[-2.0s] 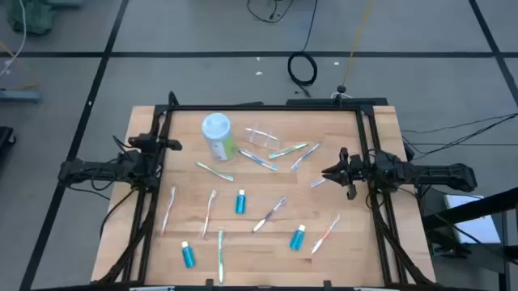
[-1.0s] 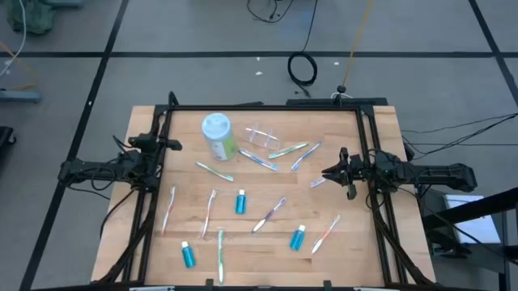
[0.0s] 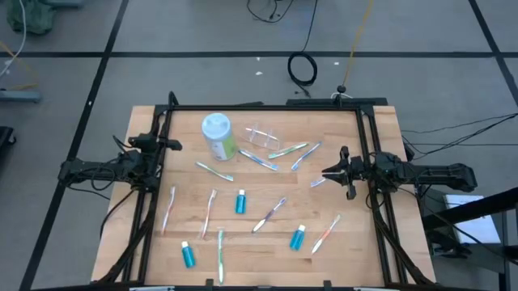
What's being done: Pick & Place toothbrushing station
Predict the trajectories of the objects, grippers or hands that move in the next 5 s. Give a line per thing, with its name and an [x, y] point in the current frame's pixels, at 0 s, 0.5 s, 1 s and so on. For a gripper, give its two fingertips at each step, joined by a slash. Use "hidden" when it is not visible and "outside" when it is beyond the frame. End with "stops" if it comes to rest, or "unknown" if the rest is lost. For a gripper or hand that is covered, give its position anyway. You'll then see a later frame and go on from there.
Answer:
wipes canister with pale blue lid: [219, 137] [219, 137] [219, 137] [219, 137] [219, 137] [219, 137] [219, 137] [219, 137] [217, 134] [210, 126] [204, 119]
robot's left gripper: [160, 123]/[166, 123] [161, 124]/[166, 124] [179, 124]/[183, 127] [186, 127]/[190, 131] [199, 141]/[200, 146] [203, 178]/[201, 184] [214, 173]/[214, 178] [230, 172]/[231, 177] [227, 145]/[231, 149] [218, 133]/[223, 135] [222, 135]/[226, 138]
robot's right gripper: [322, 177]/[322, 174] [322, 177]/[322, 175] [326, 169]/[326, 166] [304, 166]/[303, 163] [286, 168]/[286, 165] stops

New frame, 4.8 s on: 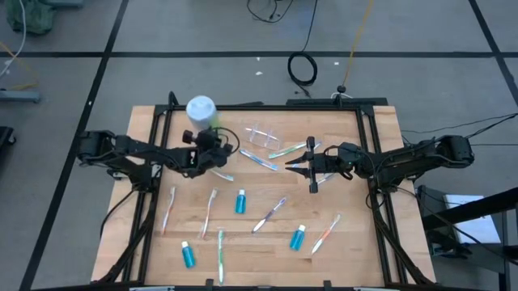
green and white toothbrush: [215, 171] [215, 171] [215, 171] [215, 171] [217, 171] [242, 153] [251, 128] [243, 120] [243, 119] [247, 124] [251, 122]
robot's left gripper: [213, 127]/[218, 129] [233, 156]/[235, 161] [225, 166]/[225, 176] [227, 172]/[227, 182] [227, 177]/[227, 180] [255, 151]/[255, 152] [263, 117]/[263, 117] [249, 110]/[249, 110] [249, 109]/[250, 110] [252, 113]/[256, 116] [246, 122]/[254, 127]

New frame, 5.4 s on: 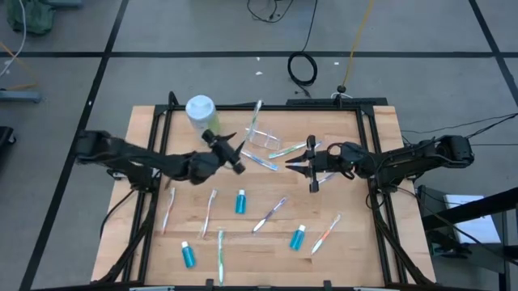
robot's left gripper: [237, 134]/[244, 142] [222, 173]/[226, 182] [233, 186]/[237, 192] [241, 191]/[247, 196] [242, 189]/[248, 194] [243, 188]/[248, 193] [244, 188]/[246, 191] [248, 187]/[248, 190] [259, 184]/[260, 189] [235, 191]/[242, 196] [234, 190]/[242, 195]

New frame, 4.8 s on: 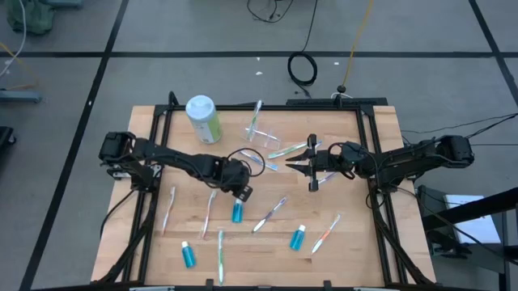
small blue mouthwash bottle: [237, 211] [237, 211] [238, 211] [239, 211] [252, 181] hidden hidden hidden hidden hidden [260, 132]
robot's left gripper: [235, 186]/[242, 190] [234, 197]/[242, 201] [236, 201]/[243, 206] [238, 201]/[242, 204] [262, 171]/[265, 175] [259, 114]/[264, 116] [258, 105]/[264, 107] [257, 112]/[262, 114] [255, 118]/[260, 120] stops

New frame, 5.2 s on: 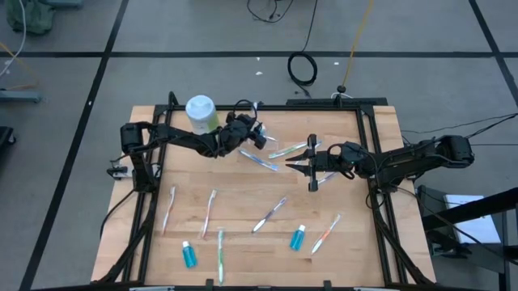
purple and white toothbrush: [327, 178] [327, 178] [327, 178] hidden hidden hidden hidden hidden hidden [273, 129] [271, 134]
robot's left gripper: [256, 119]/[262, 123] [255, 122]/[260, 128] [227, 131]/[231, 139] [205, 139]/[208, 146] [211, 143]/[214, 151] [215, 147]/[218, 154] [216, 152]/[219, 160] [217, 157]/[219, 165] stops
robot's right gripper: [286, 164]/[286, 160] [286, 163]/[286, 160] [283, 166]/[283, 157] [262, 185]/[261, 176] [309, 185]/[310, 175] [319, 186]/[319, 175] [320, 189]/[320, 185] [285, 171]/[285, 170] [271, 124]/[271, 123] [269, 121]/[269, 120] [267, 128]/[270, 124]

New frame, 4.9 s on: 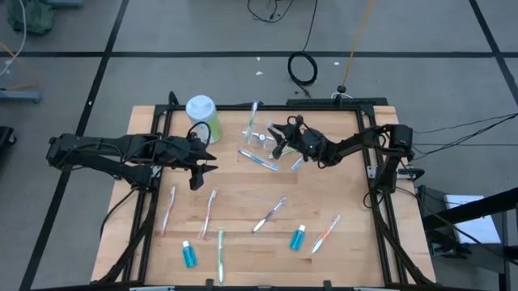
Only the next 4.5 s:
pink and white toothbrush: [209, 213] [209, 213] [209, 213] [209, 213] [209, 213] [206, 212] [202, 209] [238, 175] hidden [242, 115]
robot's left gripper: [217, 159]/[218, 167] [217, 159]/[218, 167] [216, 162]/[217, 170] [204, 195]/[208, 200] [209, 199]/[215, 202] [207, 198]/[213, 202] [209, 198]/[210, 198] [243, 163]/[243, 163] [246, 117]/[247, 118] [243, 101]/[243, 101]
robot's right gripper: [268, 128]/[270, 125] [281, 124]/[287, 118] [276, 139]/[279, 134] [274, 141]/[277, 135] [273, 138]/[276, 131] [273, 139]/[276, 132] [273, 139]/[276, 132] [273, 143]/[276, 136] [273, 161]/[275, 154] [273, 176]/[274, 169]

